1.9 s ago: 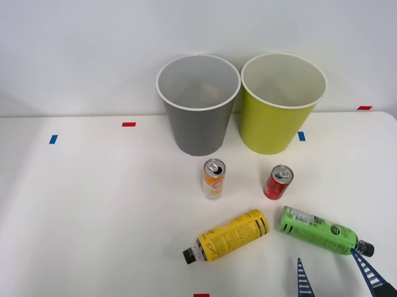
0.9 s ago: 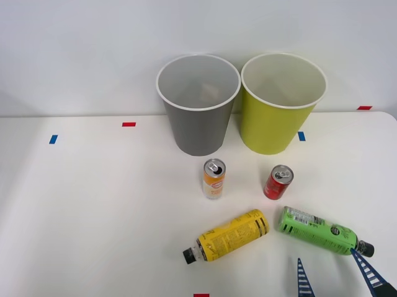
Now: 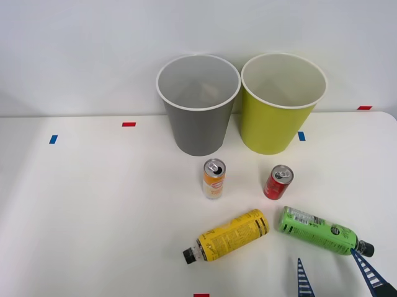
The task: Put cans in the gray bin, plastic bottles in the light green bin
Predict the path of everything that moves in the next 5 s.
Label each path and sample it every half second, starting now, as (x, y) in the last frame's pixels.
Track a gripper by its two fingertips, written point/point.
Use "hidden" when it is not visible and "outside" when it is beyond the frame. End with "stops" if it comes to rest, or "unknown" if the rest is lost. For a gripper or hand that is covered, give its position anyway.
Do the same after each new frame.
robot's right gripper: (302, 261)/(351, 252) (302, 261)/(351, 252) (302, 261)/(351, 252) (301, 264)/(349, 255) (301, 262)/(347, 244) (312, 256)/(347, 224) (308, 243)/(333, 203) (316, 254)/(332, 209) (310, 257)/(320, 211) (302, 253)/(311, 209) (300, 247)/(309, 204)

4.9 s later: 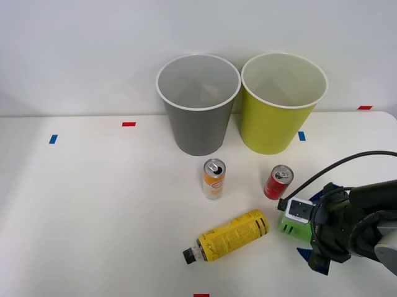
green plastic bottle: (323, 232) (323, 232) (323, 232) (323, 232) (323, 232) (323, 232) (324, 232) (326, 232) (332, 231) (327, 219) (304, 191)
robot's right gripper: (300, 248)/(309, 205) (293, 246)/(304, 206) (292, 243)/(302, 204) (291, 240)/(302, 201) (287, 239)/(299, 202) (287, 238)/(299, 200) (288, 236)/(300, 202) (293, 223)/(296, 215) (300, 220)/(301, 215) (296, 208)/(298, 203) (278, 177)/(281, 173)

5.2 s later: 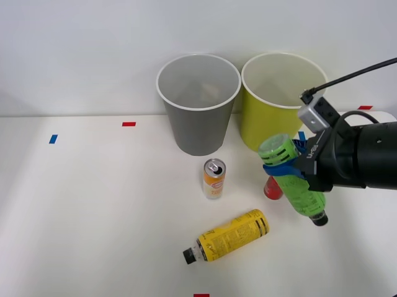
green plastic bottle: (293, 178) (277, 134) (270, 82) (274, 39) (280, 26) (287, 20) (283, 20) (271, 60) (273, 85) (280, 104) (283, 111)
robot's right gripper: (270, 160)/(272, 156) (259, 112)/(263, 108) (262, 45)/(267, 43) outside outside outside outside outside (278, 35)/(323, 21) (305, 84)/(352, 70) (305, 142)/(348, 135)

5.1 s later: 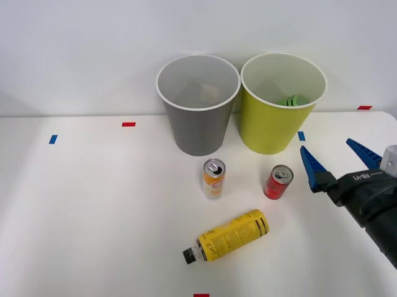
robot's right gripper: (305, 150)/(347, 143) (313, 182)/(354, 183) (317, 196)/(360, 200) (323, 202)/(371, 203) (313, 212)/(358, 211) (297, 228)/(341, 219) (286, 242)/(328, 229) (284, 252)/(327, 241) (293, 258)/(338, 249) stops

